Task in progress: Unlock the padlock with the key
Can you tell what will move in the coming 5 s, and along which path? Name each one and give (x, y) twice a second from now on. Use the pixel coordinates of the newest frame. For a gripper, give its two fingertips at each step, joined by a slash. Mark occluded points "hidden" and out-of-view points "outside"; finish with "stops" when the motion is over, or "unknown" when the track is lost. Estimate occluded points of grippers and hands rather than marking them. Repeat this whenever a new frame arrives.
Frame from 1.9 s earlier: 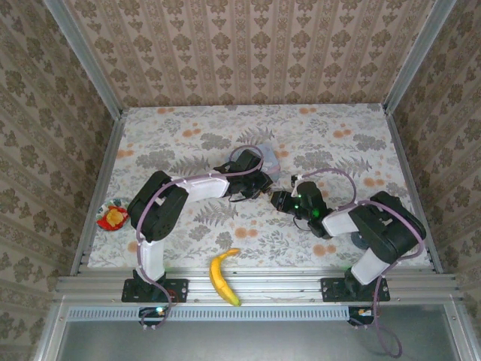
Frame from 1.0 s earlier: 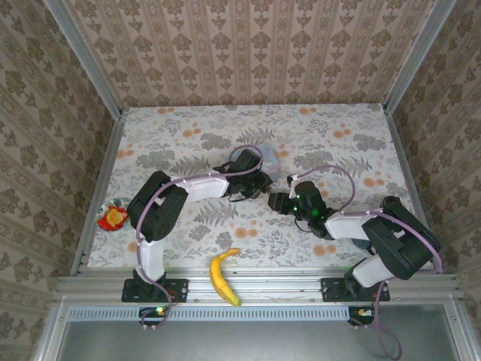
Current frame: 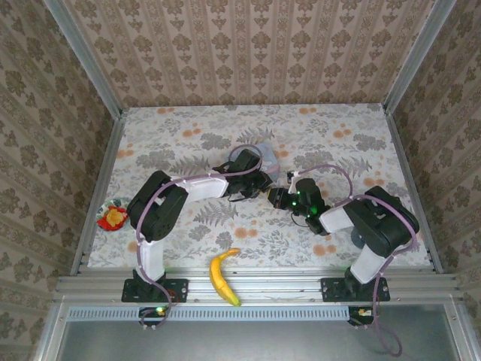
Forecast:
light blue tin box: (256, 165) (253, 163) (250, 160) (245, 158) (241, 157) stops
small black padlock: (268, 190) (267, 187) (267, 183) (265, 178) (263, 175) (262, 173) (260, 172) (258, 172) hidden hidden hidden
robot's left gripper: (264, 189)/(269, 185) (264, 187)/(269, 182) (265, 183)/(270, 178) (267, 194)/(279, 180) (252, 184)/(270, 169) (215, 157)/(239, 149) (212, 140)/(237, 137) (211, 145)/(235, 145) (214, 150)/(237, 150) stops
robot's right gripper: (269, 192)/(270, 192) (269, 189)/(269, 190) (271, 185)/(271, 185) (271, 178)/(271, 179) (269, 172)/(269, 172) (271, 175)/(271, 181) (263, 169)/(268, 174) (258, 179)/(272, 180) (256, 176)/(269, 175) (258, 174)/(270, 173) (262, 174)/(268, 173)

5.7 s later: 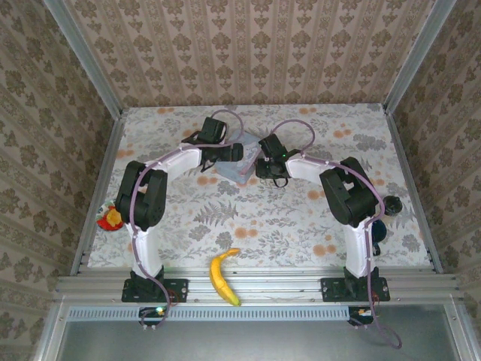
light blue tin box: (240, 158) (240, 157) (240, 156) (243, 156) (246, 156) (251, 158) (260, 168) (269, 177) stops
robot's left gripper: (216, 152)/(238, 153) (219, 153)/(241, 154) (223, 153)/(240, 154) (224, 153)/(241, 154) (229, 141)/(249, 145) (249, 136)/(263, 141) (272, 149)/(280, 157) (269, 154)/(281, 162) (221, 137)/(243, 142) (168, 166)/(196, 164) (131, 193)/(161, 185)
robot's right gripper: (260, 171)/(266, 172) (259, 168)/(265, 169) (263, 166)/(268, 168) (267, 163)/(272, 166) (286, 186)/(292, 188) (294, 198)/(301, 199) (297, 200)/(304, 201) (289, 213)/(295, 214) (284, 223)/(290, 223) (277, 217)/(295, 216) (308, 188)/(337, 190)

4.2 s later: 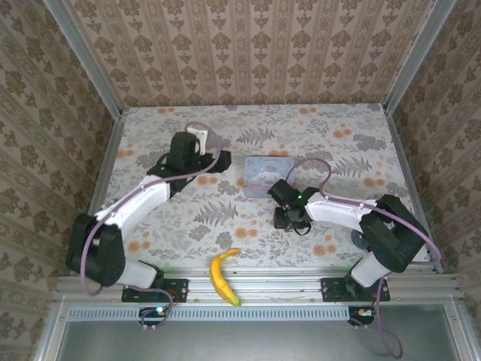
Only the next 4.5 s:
robot's left gripper: (203, 152)/(227, 155) (145, 179)/(175, 173) (129, 193)/(158, 186) (136, 185)/(164, 181) (138, 179)/(165, 178) (145, 173)/(171, 173) (145, 168)/(171, 169) stops
robot's right gripper: (280, 223)/(292, 223) (281, 203)/(306, 201) (317, 184)/(346, 186) (329, 169)/(358, 173) (332, 173)/(361, 176) (334, 169)/(363, 173) (333, 169)/(361, 173) (335, 164)/(362, 170) (321, 164)/(347, 164) (320, 166)/(345, 166)

